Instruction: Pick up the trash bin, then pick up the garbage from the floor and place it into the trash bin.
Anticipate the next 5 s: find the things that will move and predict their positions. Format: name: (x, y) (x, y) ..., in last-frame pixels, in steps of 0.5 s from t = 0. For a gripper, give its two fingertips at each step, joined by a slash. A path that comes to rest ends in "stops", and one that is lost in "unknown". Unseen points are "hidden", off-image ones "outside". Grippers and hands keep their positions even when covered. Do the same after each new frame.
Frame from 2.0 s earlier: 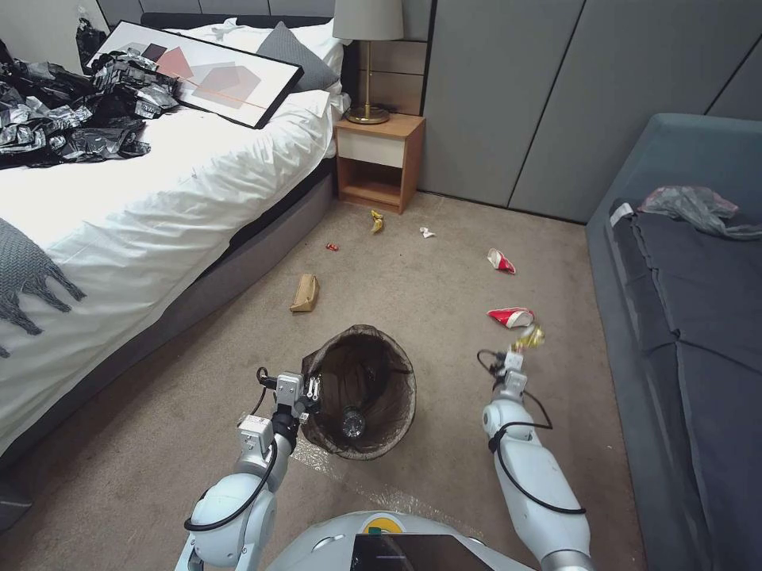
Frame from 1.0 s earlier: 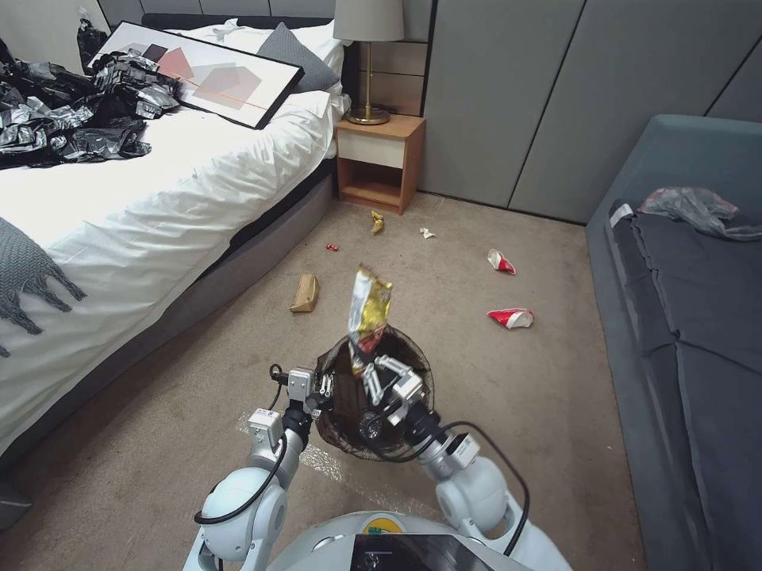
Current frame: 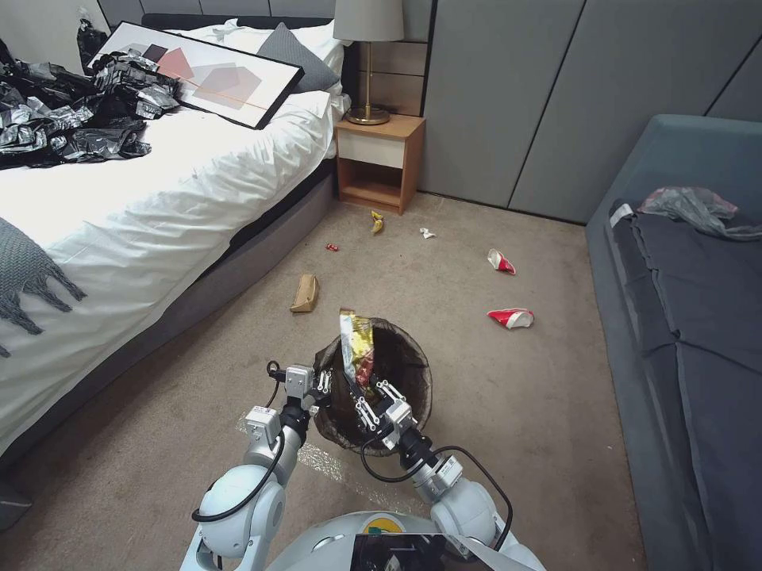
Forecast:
gold foil snack bag: (357, 352) (355, 381) (353, 388) (344, 390) stops
crushed red and white paper cup: (512, 318) (512, 318) (512, 318) (512, 318) (512, 318) (512, 318) (516, 325) hidden (564, 424) stops
flattened red and white paper cup: (501, 262) (501, 262) (501, 262) (501, 262) (501, 262) (501, 262) (505, 268) (518, 293) (532, 319) (538, 330) (538, 330)
crumpled white tissue: (427, 233) (427, 233) (427, 233) (427, 233) (427, 233) (427, 233) (429, 238) (434, 258) (440, 278) (443, 285) (443, 285)
robot's right gripper: (354, 370)/(343, 379) (370, 360)/(337, 387) (392, 331)/(348, 362) (518, 299)/(461, 304) (556, 332)/(500, 326) (556, 337)/(502, 329) (556, 336)/(502, 328) (555, 336)/(502, 327) (556, 334)/(502, 326) (562, 329)/(506, 321) (589, 361)/(535, 343)

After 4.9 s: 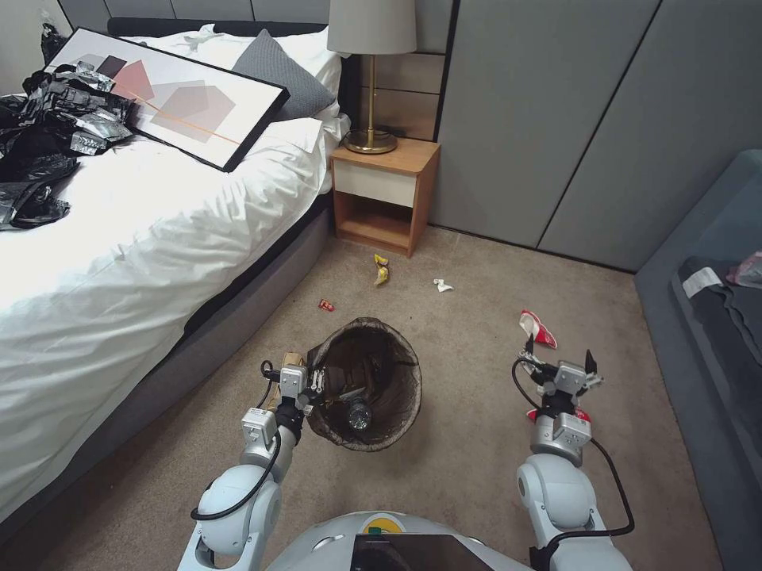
crushed red and white paper cup: (562, 422) (562, 422) (562, 422) (562, 422) (564, 422) (561, 418) (559, 418) (516, 365) (464, 299) (394, 344) (373, 373)
robot's right gripper: (589, 350)/(534, 334) (571, 392)/(525, 371) (574, 425)/(531, 402) (590, 428)/(546, 405) (588, 439)/(547, 416) (576, 432)/(557, 422) (570, 426)/(562, 422) (568, 390)/(562, 387) (505, 289)/(497, 290) (404, 330)/(398, 336) (383, 371)/(377, 378)

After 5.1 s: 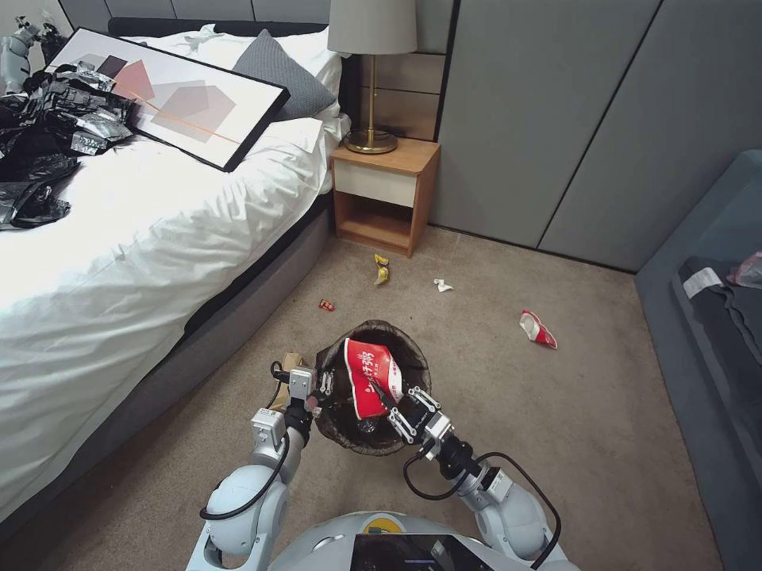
flattened red and white paper cup: (538, 330) (538, 330) (538, 330) (538, 330) (538, 330) (542, 337) (560, 375) (587, 432) (603, 462) hidden hidden
crumpled white tissue: (443, 285) (443, 285) (443, 285) (443, 285) (443, 285) (444, 291) (450, 319) (460, 359) (464, 380) stops
robot's right gripper: (384, 375)/(374, 386) (399, 364)/(367, 400) (421, 340)/(380, 377) (557, 334)/(501, 333) (565, 352)/(510, 348) (573, 346)/(518, 341) (573, 344)/(517, 339) (573, 344)/(518, 339) (584, 339)/(526, 334) (624, 369)/(563, 362) (627, 425)/(571, 417)

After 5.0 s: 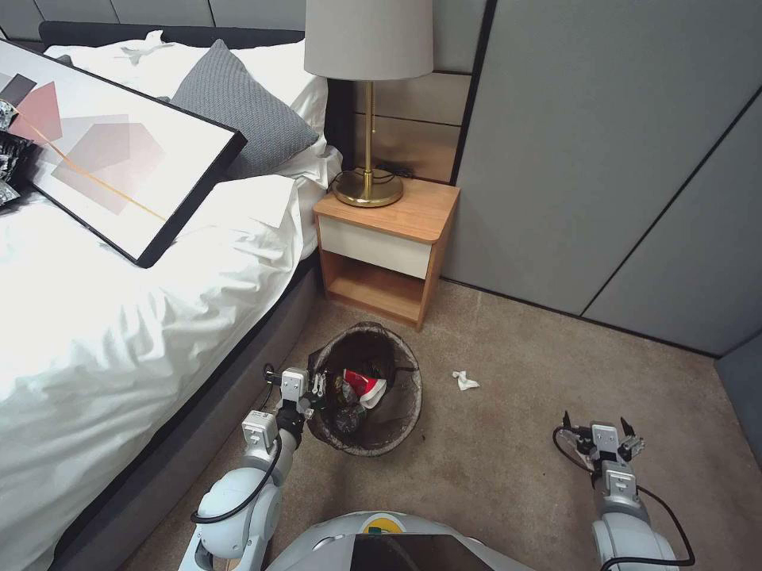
flattened red and white paper cup: hidden (604, 464) (604, 464) (604, 464) (598, 462) (593, 460) (535, 402) (477, 344) (392, 375) (386, 382) (372, 396)
robot's right gripper: (627, 425)/(571, 417) (620, 452)/(568, 446) (619, 464)/(570, 459) (623, 477)/(574, 470) (612, 472)/(580, 467) (592, 460)/(591, 459) (582, 420)/(581, 420) (485, 347)/(485, 347) (387, 378)/(387, 378) (384, 382)/(377, 390) (395, 370)/(369, 400)

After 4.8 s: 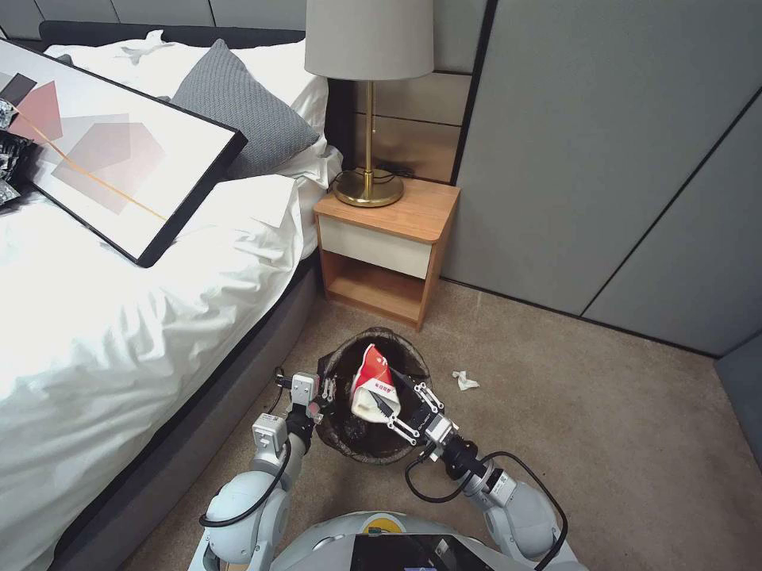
flattened red and white paper cup: (374, 385) (370, 413) (367, 411) (363, 409) (361, 408) (361, 410) (361, 413) stops
robot's right gripper: (390, 373)/(373, 394) (403, 366)/(368, 408) (484, 334)/(432, 356) (534, 374)/(478, 378) (538, 353)/(483, 354) (514, 339)/(470, 337) (497, 369)/(459, 366) (491, 380)/(455, 378) (485, 366)/(451, 365) (483, 371)/(449, 371) (482, 377)/(449, 376)

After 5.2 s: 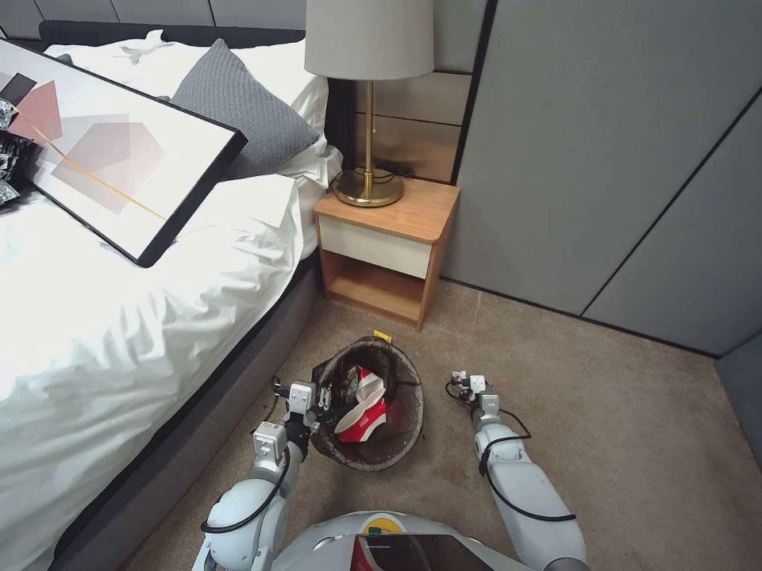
crumpled white tissue: (464, 381) (464, 380) (464, 378) (447, 368) (406, 352) (369, 379) (364, 398) (356, 436) (356, 437) (351, 433) (350, 432)
robot's right gripper: (480, 377)/(452, 377) (470, 379)/(461, 379) (464, 376)/(464, 376) (464, 354)/(464, 354) (411, 336)/(411, 336) (365, 382)/(365, 382) (366, 382)/(357, 394) (378, 371)/(350, 406) (405, 341)/(367, 374) (507, 341)/(454, 348) (516, 356)/(464, 359)

